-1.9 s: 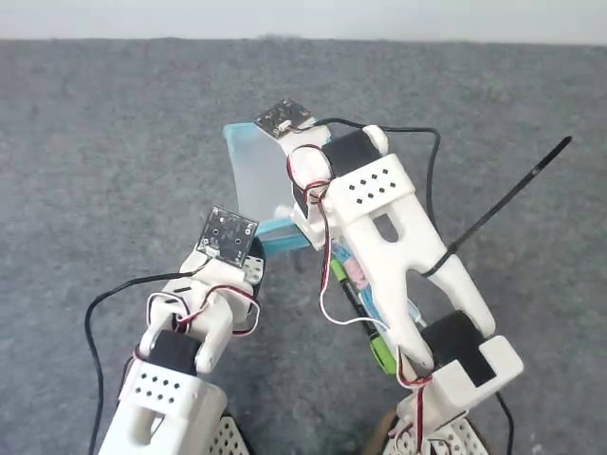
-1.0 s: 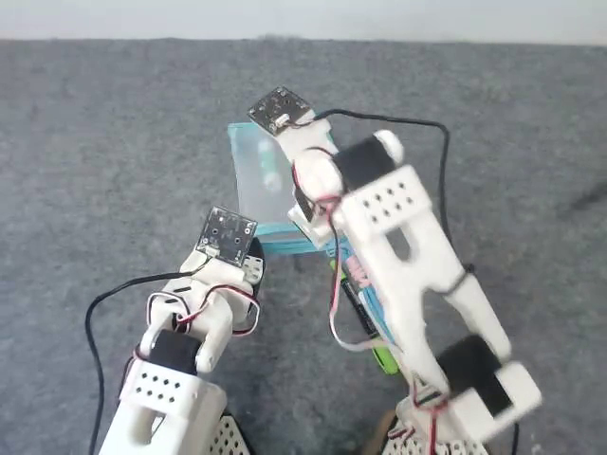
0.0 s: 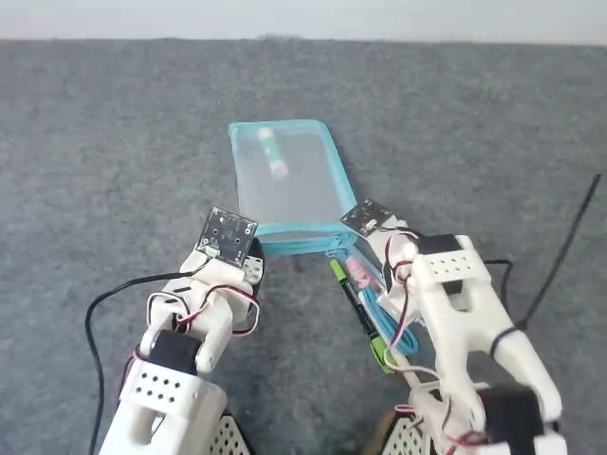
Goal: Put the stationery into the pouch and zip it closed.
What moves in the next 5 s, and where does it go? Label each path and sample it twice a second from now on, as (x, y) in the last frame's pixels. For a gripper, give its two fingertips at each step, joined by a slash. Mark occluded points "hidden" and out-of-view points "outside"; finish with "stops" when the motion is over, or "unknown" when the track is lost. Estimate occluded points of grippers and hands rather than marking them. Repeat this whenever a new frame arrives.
translucent blue zipper pouch: (291, 187) (291, 187) (292, 188) (290, 188) (287, 187) (285, 187) (285, 187) (274, 184) (267, 183) (268, 182) (273, 184)
green and white glue stick: (273, 153) (273, 153) (273, 153) (273, 153) (271, 153) (271, 153) (270, 153) (256, 150) (247, 149) (249, 149) (262, 149)
light blue pen: (401, 274) (401, 274) (403, 273) (380, 276) (339, 283) (329, 286) (322, 266) (292, 222) (275, 204) (283, 211) (288, 219)
left gripper: (250, 236)/(258, 239) (250, 236)/(258, 239) (250, 239)/(258, 242) (245, 239)/(253, 241) (237, 237)/(244, 239) (234, 236)/(241, 238) (232, 236)/(240, 238) (230, 235)/(238, 237) (232, 235)/(239, 237) (238, 235)/(246, 237) (238, 235)/(246, 237)
right gripper: (385, 286)/(408, 275) (391, 286)/(414, 275) (400, 282)/(414, 275) (381, 286)/(390, 279) (344, 294)/(352, 286) (333, 296)/(341, 287) (324, 275)/(332, 267) (292, 231)/(302, 224) (277, 215)/(290, 206) (295, 234)/(313, 221) (313, 249)/(333, 237)

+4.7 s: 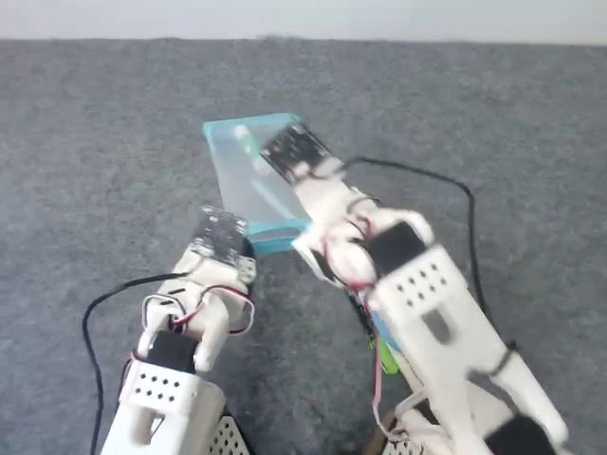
translucent blue zipper pouch: (269, 182) (275, 185) (281, 188) (287, 191) stops
green and white glue stick: (251, 149) (268, 150) (285, 151) (303, 152) stops
light blue pen: (288, 216) (288, 221) (288, 226) stops
left gripper: (241, 235)/(249, 237) (237, 235)/(244, 237) (233, 236)/(240, 238) stops
right gripper: (305, 244)/(324, 230) (319, 253)/(338, 241) (332, 263)/(352, 251) (345, 273)/(366, 262) stops

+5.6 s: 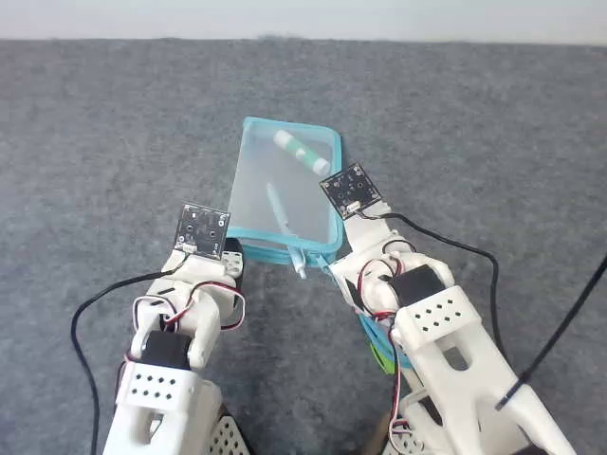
right gripper: (345, 275)/(366, 264) (345, 275)/(366, 264) (346, 274)/(367, 263) (358, 265)/(380, 255) (368, 260)/(391, 252) (369, 265)/(392, 257) (371, 278)/(393, 268) (372, 298)/(393, 286) (368, 295)/(389, 283) (368, 296)/(385, 285) (373, 293)/(386, 285)

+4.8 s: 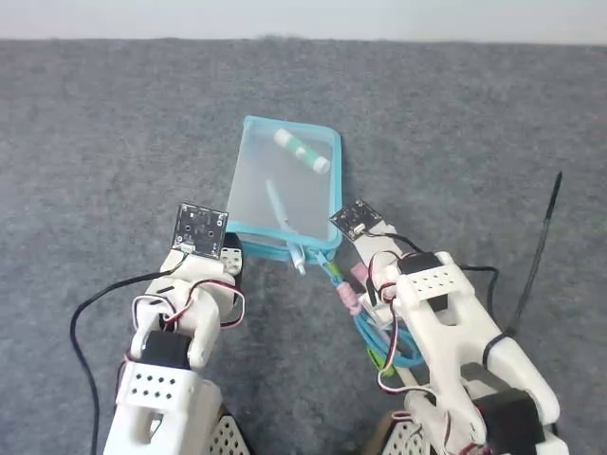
translucent blue zipper pouch: (286, 190) (286, 190) (286, 190) (286, 190) (283, 187) (275, 181) (270, 178) (266, 180) (250, 183) (223, 184) (182, 175)
green and white glue stick: (303, 152) (303, 152) (303, 152) (303, 152) (295, 149) (275, 141) (266, 138) (266, 139) (259, 141) (238, 143) (178, 138)
light blue pen: (285, 227) (285, 227) (285, 227) (285, 227) (285, 227) hidden hidden (292, 189) (277, 189) (250, 188) (207, 167)
pink eraser: (370, 284) (383, 273) (363, 273) (314, 286) (302, 274) hidden hidden (260, 163) (248, 163) (226, 163) (172, 157)
left gripper: (226, 231)/(233, 233) (226, 231)/(233, 233) (226, 231)/(233, 233) (226, 231)/(233, 233) (233, 233)/(240, 236) (251, 238)/(258, 241) (254, 238)/(262, 242) (233, 235)/(240, 237) (196, 229)/(204, 231) (156, 229)/(165, 229) (125, 217)/(135, 215)
right gripper: (369, 295)/(382, 286) (381, 284)/(395, 275) (364, 286)/(376, 275) (318, 298)/(326, 285) (300, 265)/(310, 254) (289, 215)/(301, 207) (274, 190)/(293, 180) (294, 212)/(315, 200) (333, 271)/(352, 258) (352, 312)/(371, 299) (351, 317)/(371, 303)

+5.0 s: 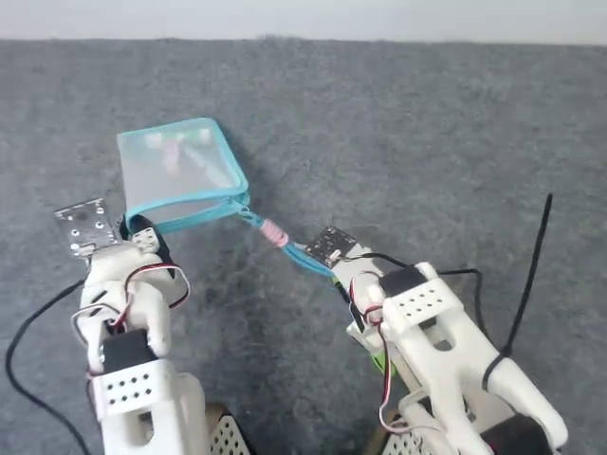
translucent blue zipper pouch: (182, 175) (187, 173) (190, 171) (204, 169) (228, 169) (238, 170) stops
green and white glue stick: (178, 138) (179, 136) (180, 135) (189, 133) (210, 131) (224, 131) stops
light blue pen: (207, 167) (211, 163) (214, 160) (226, 158) (248, 159) (260, 161) stops
pink eraser: (172, 157) (175, 154) (176, 152) (187, 150) (210, 149) (223, 149) stops
green and black marker: (360, 319) (359, 318) (359, 318) (378, 301) (411, 269) (418, 258) (415, 261) (428, 261) (467, 246) (487, 248) (493, 250)
white and cream pen: (388, 345) hidden hidden hidden (449, 313) (464, 301) stops
left gripper: (125, 217)/(135, 215) (137, 213)/(146, 212) (143, 212)/(153, 211) (166, 212)/(176, 211) (198, 213)/(207, 213) stops
right gripper: (351, 317)/(371, 303) (346, 317)/(366, 303) (343, 315)/(363, 302) (365, 296)/(385, 285) (410, 260)/(432, 253) (413, 251)/(436, 243) (398, 256)/(419, 249) (421, 258)/(437, 251) (464, 252)/(481, 247) (482, 249)/(502, 245) (488, 255)/(507, 249)

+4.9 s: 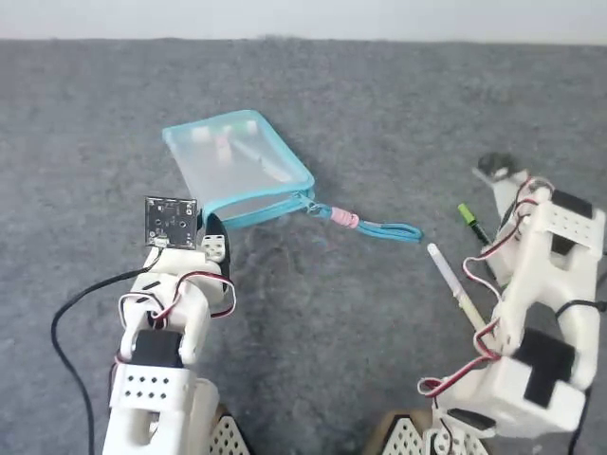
translucent blue zipper pouch: (238, 170) (239, 171) (239, 171) (239, 171) (239, 171) (239, 171) (241, 171) (247, 172) (252, 174) (251, 178) (254, 181)
green and white glue stick: (224, 131) (225, 132) (225, 132) (225, 132) (225, 132) (225, 132) (224, 133) (230, 134) (239, 131) (247, 133) (254, 136)
light blue pen: (260, 161) (262, 163) (262, 163) (262, 163) (262, 163) (262, 163) (262, 163) hidden (277, 169) (278, 176) (281, 180)
pink eraser: (223, 149) (224, 150) (224, 150) (224, 150) (224, 150) (224, 150) (229, 150) (240, 151) (245, 151) (248, 153) (251, 155)
green and black marker: (493, 250) (493, 250) (490, 258) (404, 256) (356, 253) (314, 238) (285, 203) (274, 181) (273, 185) (264, 192) (264, 192)
left gripper: (201, 212)/(211, 213) (203, 216)/(212, 218) (203, 216)/(212, 218) (203, 216)/(212, 218) (203, 216)/(212, 218) (204, 216)/(214, 218) (219, 220)/(228, 222) (237, 226)/(245, 228) (225, 225)/(232, 227) (204, 226)/(212, 227) (202, 226)/(210, 227)
right gripper: (487, 254)/(508, 247) (492, 261)/(504, 254) (487, 261)/(498, 256) (407, 269)/(417, 261) (357, 262)/(366, 254) (314, 244)/(321, 236) (281, 209)/(291, 200) (274, 187)/(289, 178) (335, 221)/(355, 210) (421, 284)/(444, 277) (434, 310)/(457, 304)

